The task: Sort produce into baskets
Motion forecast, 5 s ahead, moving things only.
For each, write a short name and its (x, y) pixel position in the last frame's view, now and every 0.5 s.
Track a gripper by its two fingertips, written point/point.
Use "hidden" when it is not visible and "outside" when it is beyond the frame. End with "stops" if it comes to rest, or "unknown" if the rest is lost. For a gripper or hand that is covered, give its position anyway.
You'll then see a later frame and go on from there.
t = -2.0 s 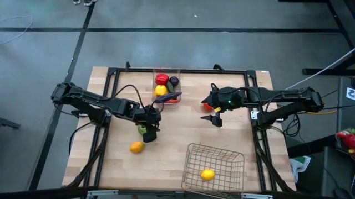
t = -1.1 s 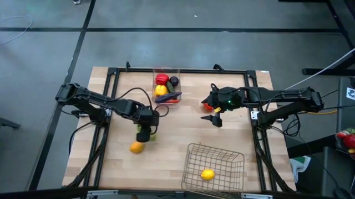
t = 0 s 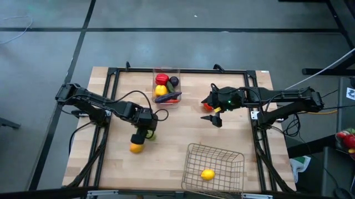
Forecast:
light green cucumber: (146, 133) (146, 133) (146, 133) (147, 134) (148, 134) (155, 133) (161, 131) (165, 124) (167, 109) (168, 94) (168, 84)
robot's left gripper: (150, 128)/(148, 133) (146, 126)/(145, 134) (146, 125)/(146, 136) (149, 127)/(146, 137) (148, 129)/(145, 138) (149, 129)/(147, 136) (159, 129)/(158, 137) (169, 125)/(169, 134) (175, 110)/(177, 118) (172, 91)/(175, 98) (165, 82)/(170, 88)
robot's right gripper: (201, 118)/(202, 103) (201, 118)/(202, 103) (201, 118)/(202, 103) (201, 118)/(202, 103) (201, 118)/(202, 103) (201, 118)/(202, 103) (201, 118)/(202, 103) (202, 117)/(202, 102) (214, 111)/(216, 96) (212, 115)/(214, 101) (211, 115)/(213, 101)

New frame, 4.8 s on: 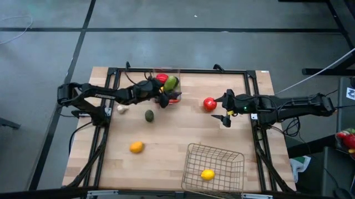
robot's left gripper: (169, 84)/(173, 90) (162, 83)/(167, 88) (160, 81)/(167, 86) (161, 78)/(168, 83) (165, 77)/(171, 84) (156, 77)/(159, 82) (143, 82)/(144, 84) (136, 91)/(137, 91) (136, 93)/(136, 94) (136, 95)/(136, 95) (137, 100)/(137, 101)

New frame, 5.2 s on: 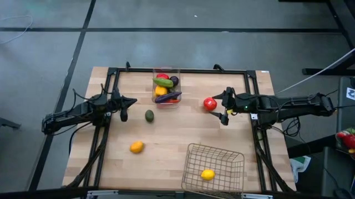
robot's right gripper: (209, 112)/(212, 98) (208, 113)/(211, 100) (208, 109)/(212, 95) (208, 109)/(212, 95) (208, 109)/(212, 95) (207, 103)/(214, 91) (207, 101)/(213, 90) (205, 104)/(212, 94) (205, 107)/(212, 97) stops

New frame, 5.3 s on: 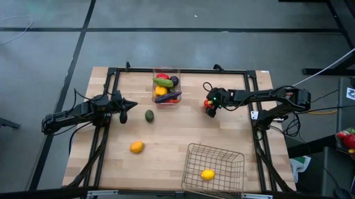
round red fruit: (210, 104) (204, 108) (195, 120) (198, 141) (201, 154) (202, 157) stops
robot's right gripper: (206, 108)/(212, 99) (200, 112)/(204, 103) (194, 120)/(193, 114) (197, 146)/(194, 136) (202, 162)/(199, 148) (201, 166)/(199, 152) (201, 166)/(199, 152) (203, 171)/(200, 155) (203, 173)/(200, 157) (204, 172)/(200, 156) (208, 168)/(201, 152)

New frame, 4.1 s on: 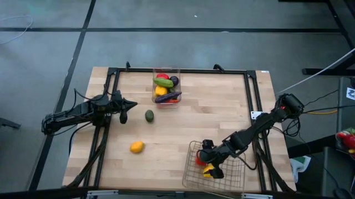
robot's left gripper: (137, 104)/(138, 104) (137, 104)/(138, 104) (137, 104)/(138, 104) (137, 104)/(138, 104) (137, 100)/(138, 104) (139, 98)/(140, 103) (147, 95)/(148, 101) (145, 102)/(151, 105) (146, 110)/(153, 112) (145, 114)/(153, 116) (147, 115)/(154, 117)
robot's right gripper: (204, 173)/(200, 157) (204, 172)/(200, 156) (207, 165)/(201, 147) (199, 137)/(198, 121) (195, 122)/(197, 107) (195, 122)/(197, 107) (195, 122)/(197, 107) (197, 122)/(199, 108) (198, 123)/(199, 108) stops

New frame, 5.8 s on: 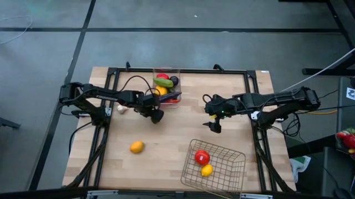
dark green avocado: (155, 117) (163, 127) (179, 133) (188, 137) (196, 150) (196, 155) (195, 176) stops
robot's left gripper: (153, 116)/(158, 118) (160, 127)/(164, 130) (177, 131)/(179, 134) (188, 135)/(188, 141) (196, 147)/(195, 155) (195, 146)/(194, 156) (194, 139)/(193, 149) (158, 131)/(159, 141) (134, 138)/(137, 147) (136, 142)/(139, 151) (137, 143)/(139, 151)
robot's right gripper: (203, 124)/(205, 110) (206, 125)/(208, 110) (206, 124)/(208, 110) (205, 124)/(207, 110) (205, 124)/(207, 110) (205, 124)/(207, 110) (205, 124)/(207, 110) (205, 124)/(207, 110) (206, 123)/(208, 108) (215, 116)/(217, 101) (221, 118)/(222, 104)

